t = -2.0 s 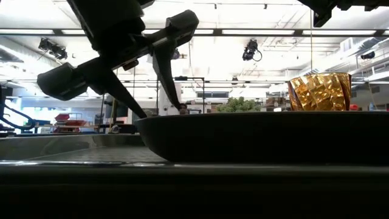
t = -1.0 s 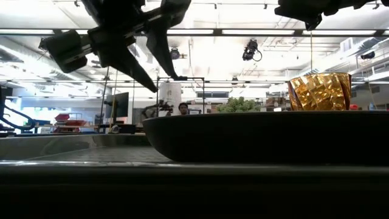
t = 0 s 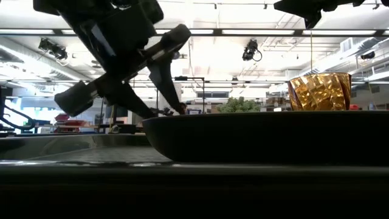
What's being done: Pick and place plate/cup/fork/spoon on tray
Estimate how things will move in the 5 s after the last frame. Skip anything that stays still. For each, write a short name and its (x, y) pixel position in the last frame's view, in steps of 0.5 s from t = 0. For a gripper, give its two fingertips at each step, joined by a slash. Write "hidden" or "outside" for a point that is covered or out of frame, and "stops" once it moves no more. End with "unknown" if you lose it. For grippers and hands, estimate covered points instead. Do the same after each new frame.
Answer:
robot's left gripper: (180, 111)/(163, 126) (195, 99)/(180, 114) (199, 86)/(185, 102) (194, 56)/(182, 69) (182, 46)/(171, 58) (168, 44)/(158, 52) (151, 48)/(145, 50) (133, 62)/(132, 60) (74, 73)/(75, 72) (3, 75)/(4, 76) outside
robot's right gripper: outside/(273, 7) outside/(273, 7) outside/(273, 7) outside/(272, 6) outside/(272, 4) outside/(272, 4) outside/(272, 3) outside outside outside outside

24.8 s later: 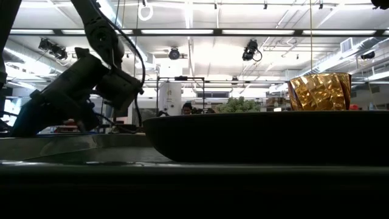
robot's left gripper: (6, 145)/(8, 147) (46, 130)/(49, 130) (69, 123)/(72, 123) (55, 113)/(50, 116) (30, 112)/(26, 115) (11, 100)/(5, 101) (50, 67)/(49, 66) (71, 26)/(71, 25) outside stops
robot's right gripper: outside outside outside outside outside outside outside/(64, 10) (9, 31)/(21, 40) outside/(12, 56) (10, 88)/(20, 91) (41, 120)/(49, 119)

